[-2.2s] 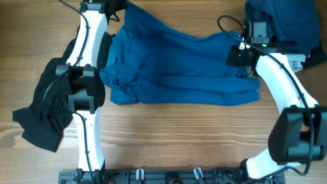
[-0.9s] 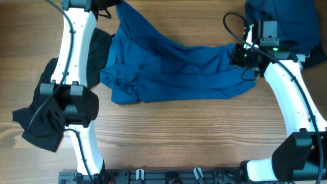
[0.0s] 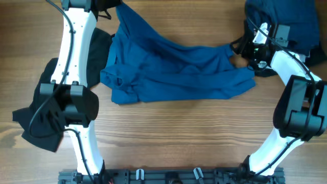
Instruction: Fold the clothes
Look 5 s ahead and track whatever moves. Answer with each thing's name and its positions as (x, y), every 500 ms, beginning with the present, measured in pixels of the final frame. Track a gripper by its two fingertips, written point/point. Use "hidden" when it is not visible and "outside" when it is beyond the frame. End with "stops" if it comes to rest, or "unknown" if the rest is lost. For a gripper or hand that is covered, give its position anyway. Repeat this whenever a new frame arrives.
blue shirt: (168, 68) (168, 68) (168, 68) (168, 68) (177, 62) (180, 68) (179, 73) (177, 74) (175, 74) (175, 74) (171, 73)
robot's left gripper: outside outside outside outside (108, 1)/(108, 1) (97, 23)/(97, 23) (109, 56)/(109, 56) (91, 55)/(108, 51) (88, 52)/(106, 48) (88, 52)/(106, 48) (83, 54)/(102, 48)
robot's right gripper: (231, 45)/(240, 50) (225, 46)/(232, 52) (228, 44)/(237, 51) (224, 50)/(227, 51) (259, 24)/(259, 24) (269, 42)/(269, 42) (265, 61)/(265, 61) (254, 67)/(265, 72) (248, 74)/(260, 80) (245, 80)/(253, 83) (262, 67)/(262, 67)

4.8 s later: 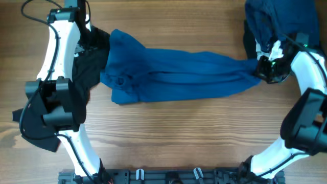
blue shirt: (175, 73) (165, 72) (160, 72) (158, 72) (160, 72) (162, 72) (179, 76) (187, 76) stops
robot's left gripper: (86, 53)/(105, 48) (83, 54)/(102, 49) (82, 54)/(102, 49) (83, 54)/(103, 48) (108, 75)/(121, 71) (122, 76)/(122, 76) (176, 66)/(177, 66) (183, 71)/(203, 81) (125, 43)/(150, 43) (118, 48)/(143, 45) (95, 52)/(119, 42)
robot's right gripper: (255, 72)/(255, 72) (235, 60)/(236, 60) (181, 74)/(197, 72) (155, 77)/(169, 73) (200, 54)/(217, 55) (199, 54)/(218, 54) (214, 38)/(234, 40) (251, 27)/(273, 33) (189, 52)/(207, 51) (185, 61)/(201, 59) (183, 64)/(193, 62)

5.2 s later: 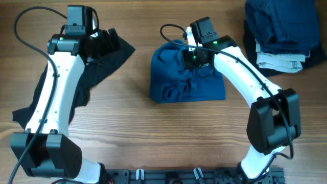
blue shirt: (186, 75) (189, 77) (191, 78) (190, 78) (185, 78) (238, 26) (289, 8) (287, 9) (291, 25) stops
robot's right gripper: (185, 61)/(187, 61) (226, 61)/(226, 61) (223, 77)/(244, 83) (211, 74)/(225, 77) (205, 77)/(205, 77) outside outside (304, 10)/(303, 12) (304, 29)/(313, 53) (268, 8)/(291, 8) (222, 19)/(239, 20)

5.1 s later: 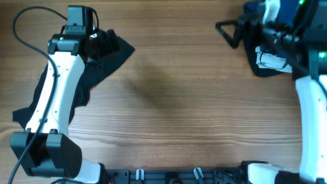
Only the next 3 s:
robot's left gripper: (93, 53)/(117, 43) (93, 53)/(117, 43) (93, 53)/(117, 43) (92, 51)/(116, 41) (86, 94)/(109, 89) (86, 99)/(109, 97) (86, 99)/(109, 97)
robot's right gripper: (217, 27)/(238, 17) (225, 87)/(249, 81) (227, 96)/(251, 93) stops

